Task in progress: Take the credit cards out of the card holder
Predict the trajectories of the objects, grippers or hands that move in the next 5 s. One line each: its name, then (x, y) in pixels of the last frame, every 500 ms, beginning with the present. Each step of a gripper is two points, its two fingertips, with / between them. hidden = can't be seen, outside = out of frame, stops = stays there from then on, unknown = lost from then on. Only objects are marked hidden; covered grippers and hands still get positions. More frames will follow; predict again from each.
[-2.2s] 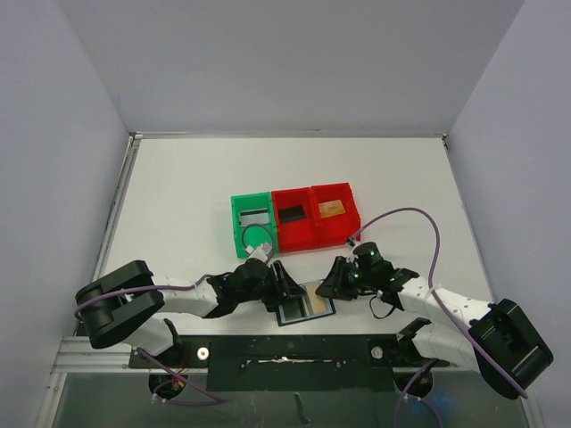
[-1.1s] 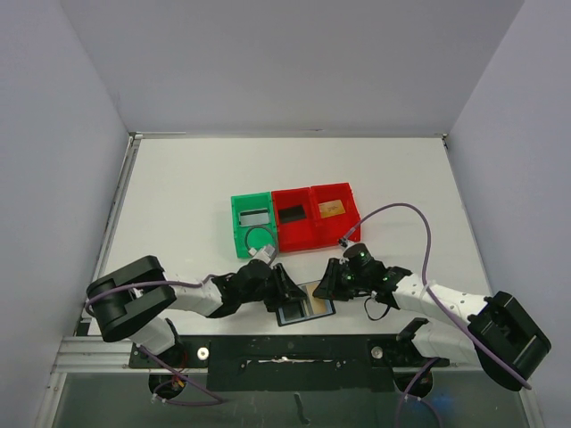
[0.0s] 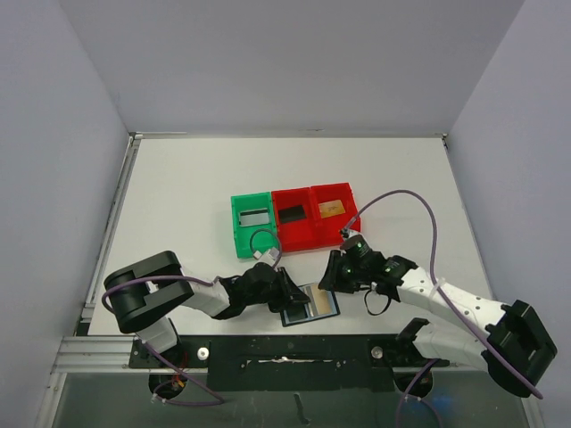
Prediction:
gold card with black stripe: (319, 300) (320, 300) (319, 300) (317, 301) (313, 303) (307, 303) (305, 302) (303, 302) (300, 298) (296, 292) (291, 286)
robot's left gripper: (307, 301)/(308, 300) (307, 301)/(309, 300) (308, 301)/(308, 301) (307, 301)/(307, 301) (303, 302)/(303, 302) (297, 303)/(297, 303) (296, 300)/(296, 300) (293, 303)/(295, 302) (297, 303)/(299, 302) (291, 302)/(291, 302) (287, 290)/(287, 290)
robot's right gripper: (321, 287)/(325, 287) (325, 297)/(328, 298) (325, 298)/(327, 299) (319, 290)/(322, 290) (319, 298)/(322, 298) (320, 297)/(322, 297) (309, 289)/(314, 290) (306, 300)/(310, 301) (306, 300)/(310, 301) (307, 299)/(311, 300) (308, 269)/(322, 273)

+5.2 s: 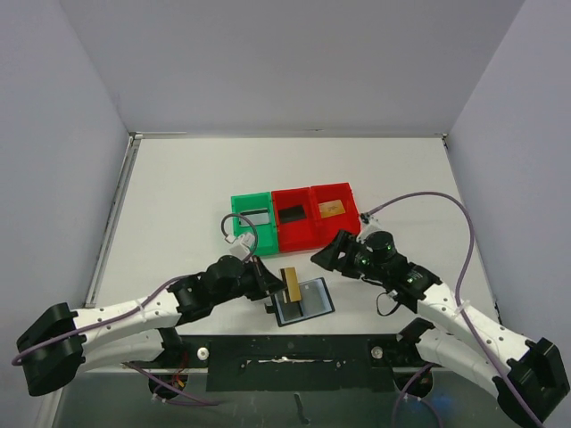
gold card with black stripe: (290, 284) (288, 278) (280, 264) (278, 260) (280, 262) (281, 262) (297, 242) (318, 219) (331, 208) stops
robot's left gripper: (287, 285)/(287, 285) (282, 279)/(282, 279) (278, 267)/(278, 267) (274, 265)/(274, 265) (274, 262)/(274, 262) (275, 263)/(275, 263) (275, 264)/(278, 265) (236, 247)/(252, 246) (200, 240)/(222, 236) (186, 231)/(207, 225) (188, 228)/(209, 225)
robot's right gripper: (313, 258)/(328, 263) (315, 255)/(330, 251) (305, 252)/(320, 243) (289, 259)/(294, 255) (285, 260)/(285, 259) (283, 264)/(283, 263) (285, 260)/(285, 260) (326, 214)/(326, 214) (343, 212)/(343, 212) (338, 208)/(338, 208) (341, 205)/(341, 205)

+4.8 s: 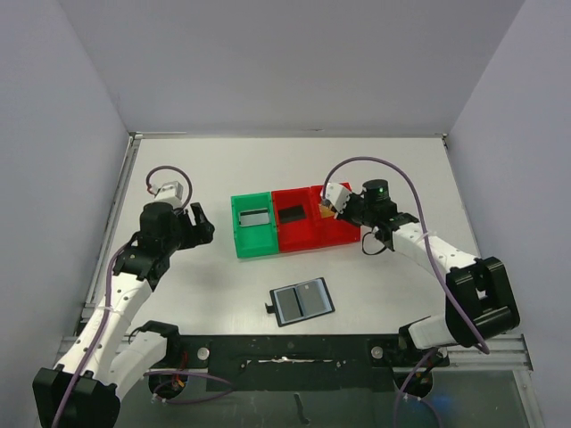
robot's left gripper: (192, 231)/(213, 227) (181, 226)/(204, 222) (182, 229)/(205, 225) (185, 231)/(207, 227) (189, 238)/(211, 233) (190, 238)/(212, 234) (191, 238)/(212, 234) (189, 234)/(211, 230) (214, 237)/(234, 233) (292, 283)/(304, 284) (291, 302)/(298, 300)
robot's right gripper: (341, 208)/(341, 208) (338, 203)/(338, 203) (332, 201)/(332, 201) (331, 206)/(331, 204) (331, 212)/(332, 206) (330, 211)/(332, 201) (329, 212)/(333, 196) (333, 187)/(349, 168) (368, 205)/(390, 213) (339, 250)/(352, 259) (316, 280)/(328, 286)

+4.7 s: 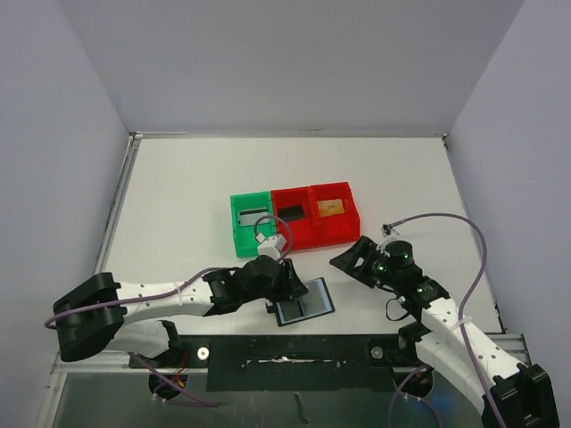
black card holder: (302, 301) (302, 301) (302, 301) (302, 301) (303, 302) (303, 302) (303, 302) (308, 301) (309, 302) (310, 302) (314, 301)
robot's left gripper: (299, 290)/(307, 290) (287, 303)/(294, 301) (285, 305)/(287, 304) (283, 304)/(286, 303) (284, 304)/(286, 303) (285, 303)/(288, 303) (278, 305)/(283, 304) (283, 305)/(283, 305) (288, 304)/(288, 304) (284, 300)/(290, 299) (288, 305)/(291, 304)
robot's right gripper: (331, 262)/(345, 270) (311, 280)/(322, 285) (297, 289)/(305, 292) (288, 290)/(297, 292) (294, 297)/(301, 298) (295, 300)/(297, 300) (297, 293)/(301, 294) (301, 298)/(306, 299) (302, 299)/(307, 299) (308, 291)/(314, 292) (306, 297)/(312, 298)

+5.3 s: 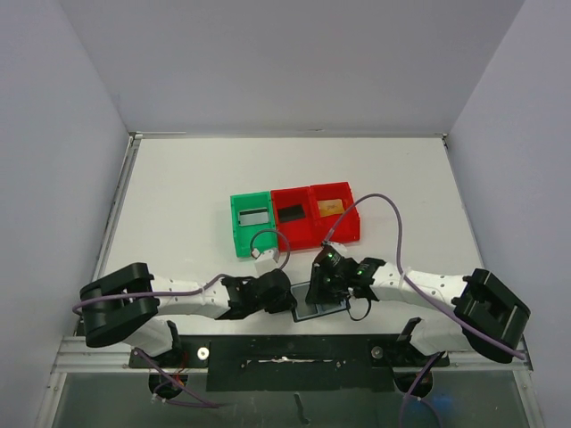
robot's left gripper: (295, 303)/(296, 303) (289, 303)/(294, 302) (295, 300)/(301, 299) (294, 304)/(298, 303) (297, 303)/(299, 303) (298, 303)/(299, 303) (301, 302)/(301, 302) (300, 302)/(300, 302) (300, 301)/(301, 301) (313, 298)/(315, 298) (313, 301)/(313, 301)
robot's right gripper: (308, 300)/(315, 301) (310, 287)/(319, 288) (312, 289)/(319, 290) (309, 292)/(316, 293) (310, 299)/(318, 299) (311, 299)/(314, 300) (315, 297)/(315, 297) (319, 294)/(319, 294) (322, 299)/(322, 299) stops

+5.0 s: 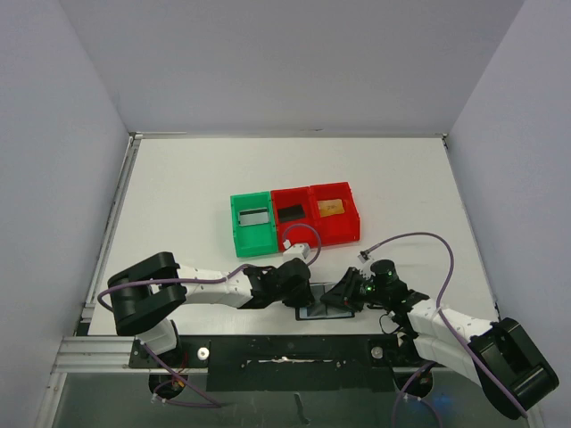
dark gray card: (316, 300) (319, 300) (321, 299) (326, 298) stops
robot's left gripper: (314, 301)/(314, 301) (313, 301)/(313, 301) (312, 302)/(312, 302) (312, 301)/(312, 301) (302, 299)/(307, 299) (316, 297)/(318, 298) (313, 300)/(313, 300) (314, 300)/(314, 300) (312, 300)/(312, 300) (306, 301)/(306, 301) (297, 294)/(301, 294)
robot's right gripper: (322, 298)/(324, 300) (326, 298)/(326, 298) (328, 299)/(328, 299) (334, 296)/(334, 296) (333, 293)/(333, 293) (328, 294)/(328, 294) (327, 293)/(329, 295) (324, 294)/(325, 295) (328, 293)/(328, 293) (330, 291)/(330, 291) (323, 295)/(323, 295)

